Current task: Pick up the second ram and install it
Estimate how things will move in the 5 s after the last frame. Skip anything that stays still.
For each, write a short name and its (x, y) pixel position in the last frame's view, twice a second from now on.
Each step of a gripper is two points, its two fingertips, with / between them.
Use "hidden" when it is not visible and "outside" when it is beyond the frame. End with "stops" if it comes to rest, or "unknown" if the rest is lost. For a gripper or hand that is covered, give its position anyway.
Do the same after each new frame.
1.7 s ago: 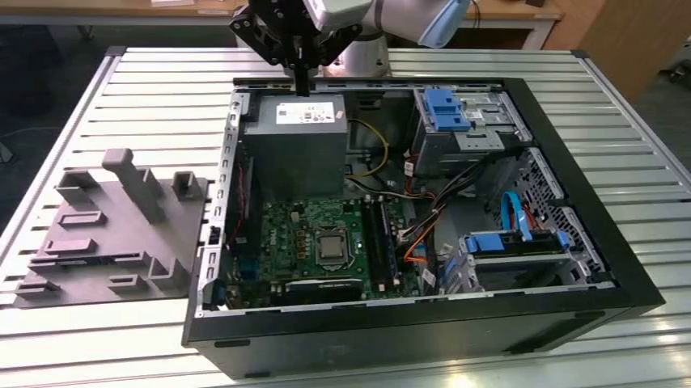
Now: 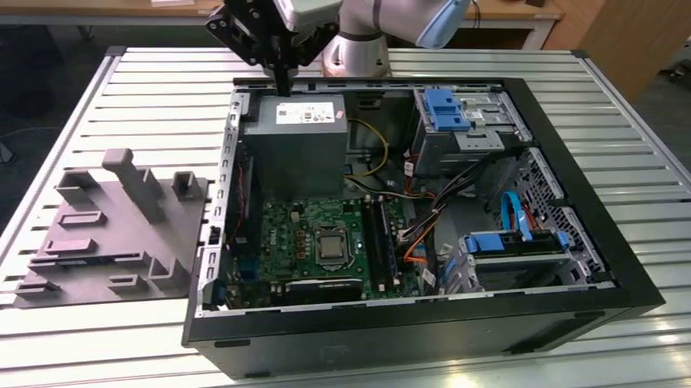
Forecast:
gripper: (286, 95)/(286, 95) (276, 95)/(276, 95) (262, 96)/(262, 96) (247, 96)/(247, 96) (233, 96)/(233, 96) (221, 97)/(220, 97) (206, 97)/(206, 97) (192, 97)/(192, 97) (180, 98)/(180, 98) (167, 98)/(167, 98) (158, 100)/(158, 100)

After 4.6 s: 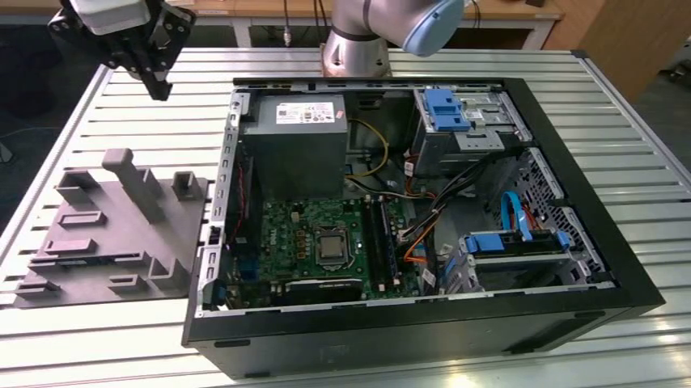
gripper: (165, 99)/(165, 99) (157, 101)/(156, 101) (148, 103)/(148, 103) (140, 105)/(140, 105) (133, 108)/(132, 108) (127, 111)/(127, 111) (120, 112)/(119, 112) (110, 114)/(110, 114) (101, 118)/(101, 118) (94, 122)/(93, 122) (87, 127)/(87, 127)

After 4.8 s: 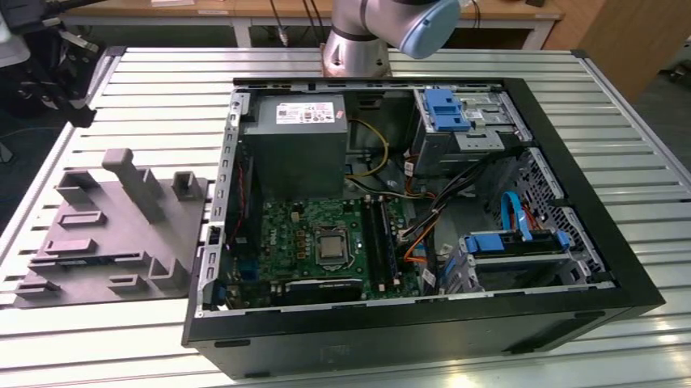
gripper: (89, 125)/(89, 125) (84, 130)/(84, 130) (79, 136)/(79, 136) (74, 142)/(74, 142) (71, 148)/(70, 148) (67, 154)/(67, 154) (64, 159)/(64, 159) (60, 163)/(60, 163) (57, 168)/(57, 168) (55, 174)/(55, 174) (54, 181)/(54, 181)

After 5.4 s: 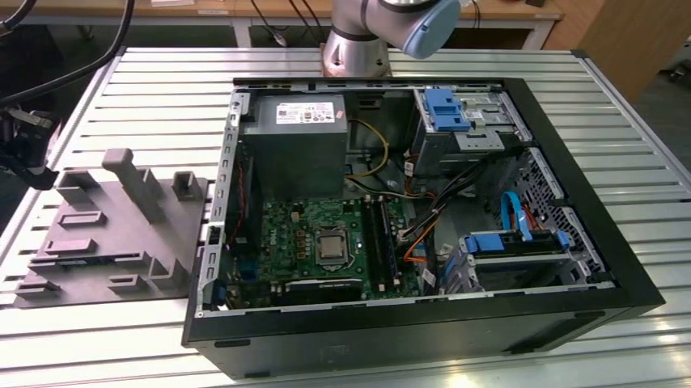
gripper: (52, 187)/(52, 187) (48, 192)/(48, 192) (45, 197)/(44, 197) (42, 201)/(41, 201) stops

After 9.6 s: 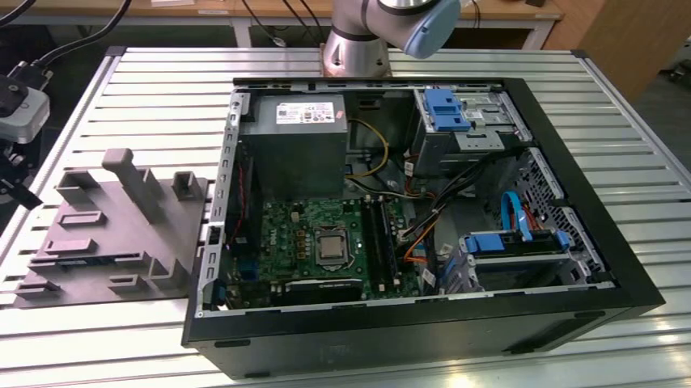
gripper: (37, 205)/(36, 206) (37, 206)/(36, 206) (37, 207)/(37, 208) (38, 209)/(38, 209) (39, 211)/(39, 211) (40, 212)/(40, 212) (37, 213)/(37, 213) (35, 213)/(35, 213) (36, 214)/(36, 214) (38, 217)/(38, 218) (43, 220)/(43, 220)

